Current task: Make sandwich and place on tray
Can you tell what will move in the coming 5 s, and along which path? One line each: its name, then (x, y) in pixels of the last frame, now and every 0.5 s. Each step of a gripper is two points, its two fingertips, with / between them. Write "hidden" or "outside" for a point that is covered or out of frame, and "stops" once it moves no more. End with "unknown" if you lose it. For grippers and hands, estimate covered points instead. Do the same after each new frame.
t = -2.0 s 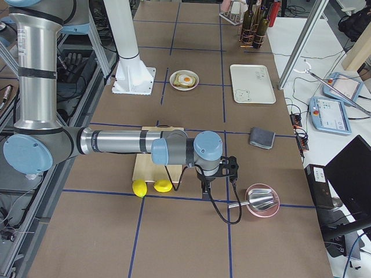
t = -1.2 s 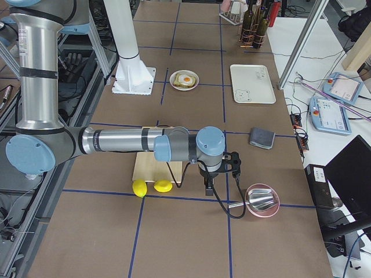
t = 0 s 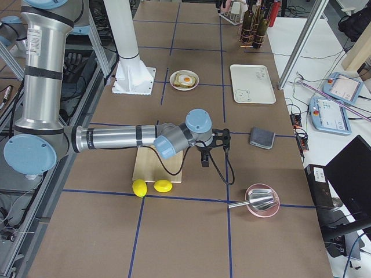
plain bread slice: hidden hidden (164, 141) (164, 141) (164, 141) (164, 141) (163, 140) (174, 120) (186, 99) (190, 81) (187, 74)
robot's left gripper: (223, 9)/(218, 14) (217, 18)/(214, 22) (216, 24)/(213, 27) (216, 24)/(213, 28) (216, 24)/(213, 28) (216, 24)/(213, 28) (216, 25)/(214, 28) (216, 25)/(214, 28) (217, 25)/(214, 29) (213, 32)/(211, 35) (210, 38)/(208, 41)
robot's right gripper: (206, 143)/(205, 161) (188, 129)/(185, 145) (173, 131)/(170, 146) (168, 138)/(166, 152) (166, 141)/(164, 151) (165, 145)/(165, 146) (164, 141)/(164, 142) (167, 127)/(167, 128) (184, 103)/(184, 104) (192, 80)/(192, 81) (187, 76)/(187, 77)

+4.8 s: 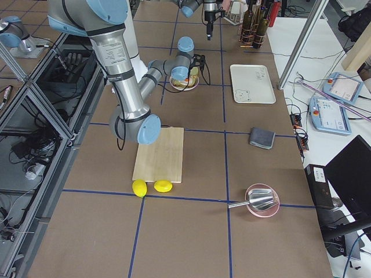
white plate with egg toast: (184, 80) (184, 80) (184, 80) (184, 80) (184, 80) (185, 80) (191, 78) (196, 75) (201, 74) hidden hidden
robot's left gripper: (211, 37)/(209, 40) (209, 39)/(208, 41) (204, 47)/(203, 50) (194, 60)/(193, 63) (189, 68)/(188, 69) (187, 71)/(187, 73) (186, 73)/(185, 73) (188, 70)/(188, 70) (202, 64)/(202, 64) (219, 65)/(219, 65) (234, 68)/(234, 68)
robot's right gripper: (189, 75)/(189, 76) (187, 79)/(187, 80) (189, 77)/(188, 82) (200, 68)/(199, 80) (209, 65)/(207, 78) (214, 65)/(211, 78) (215, 65)/(212, 79) (219, 71)/(216, 84) (223, 85)/(223, 98) (228, 106)/(233, 119) (228, 124)/(235, 138)

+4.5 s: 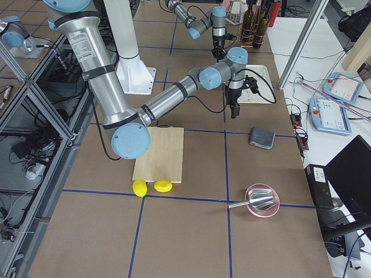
robot's left gripper: (219, 65)/(219, 65) (234, 68)/(234, 68) (242, 72)/(242, 72) (239, 76)/(240, 76) (232, 74)/(238, 75) (227, 56)/(235, 58) (225, 33)/(229, 37) (228, 9)/(227, 15) outside/(218, 1) outside outside
robot's right gripper: (228, 106)/(233, 119) (228, 124)/(235, 138) (225, 130)/(231, 145) (224, 130)/(229, 145) (225, 129)/(231, 144) (225, 130)/(231, 145) (221, 141)/(225, 157) (214, 156)/(216, 175) (210, 160)/(211, 180) (208, 161)/(209, 181) (205, 163)/(205, 183)

